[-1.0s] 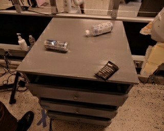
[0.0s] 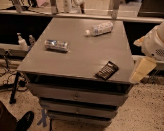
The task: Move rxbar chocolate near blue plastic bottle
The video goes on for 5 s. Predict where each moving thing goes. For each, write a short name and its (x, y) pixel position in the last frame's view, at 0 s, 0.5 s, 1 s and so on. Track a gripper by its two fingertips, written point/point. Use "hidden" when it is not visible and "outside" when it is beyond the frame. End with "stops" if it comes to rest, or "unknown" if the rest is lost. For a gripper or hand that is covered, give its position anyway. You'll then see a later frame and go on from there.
black rxbar chocolate bar: (107, 71) (107, 71) (107, 71) (106, 71) (106, 71) (105, 71) (105, 70) (106, 70) (108, 64) (111, 56) (108, 48)
robot gripper: (132, 81)/(134, 43) (121, 81)/(127, 49) (111, 81)/(121, 53) (108, 80)/(116, 57) (105, 79)/(111, 61) (103, 78)/(108, 63) (104, 78)/(108, 63) (104, 77)/(109, 63) (108, 70)/(111, 58) (113, 57)/(114, 51) (110, 47)/(111, 43)

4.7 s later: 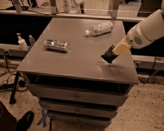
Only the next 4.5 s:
black rxbar chocolate bar: (112, 54) (106, 46) (102, 39) (101, 34) (102, 33) (103, 33) (104, 34) (105, 35) stops
robot gripper: (114, 52)/(115, 48) (109, 45)/(109, 41) (104, 38)/(105, 34) (102, 33)/(103, 30) (103, 32)/(104, 29) (104, 32)/(105, 28) (100, 35)/(105, 26) (97, 37)/(105, 23) (102, 35)/(112, 20) (112, 31)/(126, 13)

